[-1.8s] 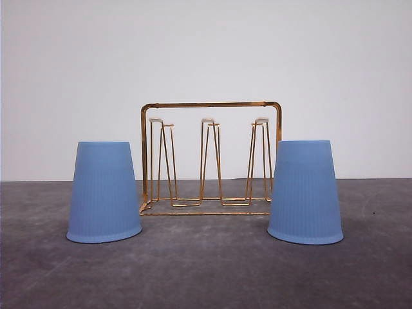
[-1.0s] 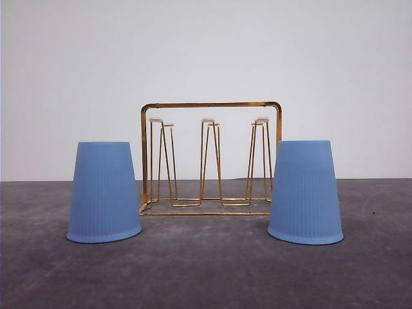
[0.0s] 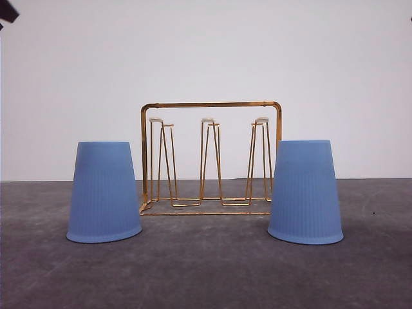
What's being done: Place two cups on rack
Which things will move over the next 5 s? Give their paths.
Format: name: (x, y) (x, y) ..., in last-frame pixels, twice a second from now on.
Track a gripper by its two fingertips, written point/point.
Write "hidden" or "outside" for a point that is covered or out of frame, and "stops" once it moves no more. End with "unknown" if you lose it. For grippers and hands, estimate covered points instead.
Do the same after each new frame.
blue ribbed cup: (104, 192) (104, 192) (104, 192) (102, 166) (113, 93) (131, 62) (143, 107) (154, 153) stops
blue ribbed cup: (306, 192) (306, 192) (306, 192) (306, 192) (306, 192) (306, 192) (306, 192) (306, 192) (306, 192) (306, 192) (298, 150)
robot's left gripper: (5, 21)/(17, 6) (53, 78)/(75, 59) (112, 143)/(138, 135) (116, 173)/(127, 171) (118, 83)/(130, 77) (144, 52)/(155, 47) (153, 142)/(177, 137) (130, 92)/(150, 84) (58, 112)/(81, 99) (4, 95)/(30, 81) (4, 96)/(30, 81)
robot's right gripper: (409, 20)/outside (408, 20)/outside (408, 20)/outside (408, 20)/outside (408, 19)/outside (408, 19)/outside (408, 19)/outside (408, 19)/outside (369, 38)/(391, 52) (287, 126)/(318, 138) (289, 174)/(308, 180)

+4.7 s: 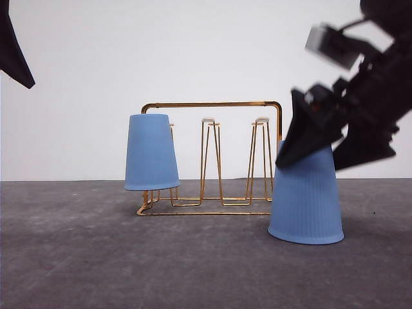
blue ribbed cup: (306, 192) (291, 114) (276, 46) (263, 115) (263, 152) stops
robot's left gripper: (4, 96)/(30, 81) (4, 96)/(30, 81) (4, 96)/(30, 81) (4, 95)/(31, 81) (5, 95)/(32, 79) (0, 91)/(24, 78) outside/(1, 124) (1, 117)/(1, 117) outside outside outside
robot's right gripper: (279, 162)/(311, 172) (291, 134)/(309, 142) (265, 32)/(281, 40) (247, 114)/(265, 119) (252, 124)/(279, 132) (293, 75)/(321, 88) (317, 123)/(347, 139) (328, 125)/(329, 125) stops

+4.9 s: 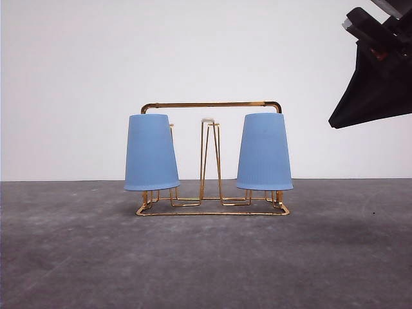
robot's right gripper: (328, 124)/(329, 124) (397, 133)/(398, 133) outside stops

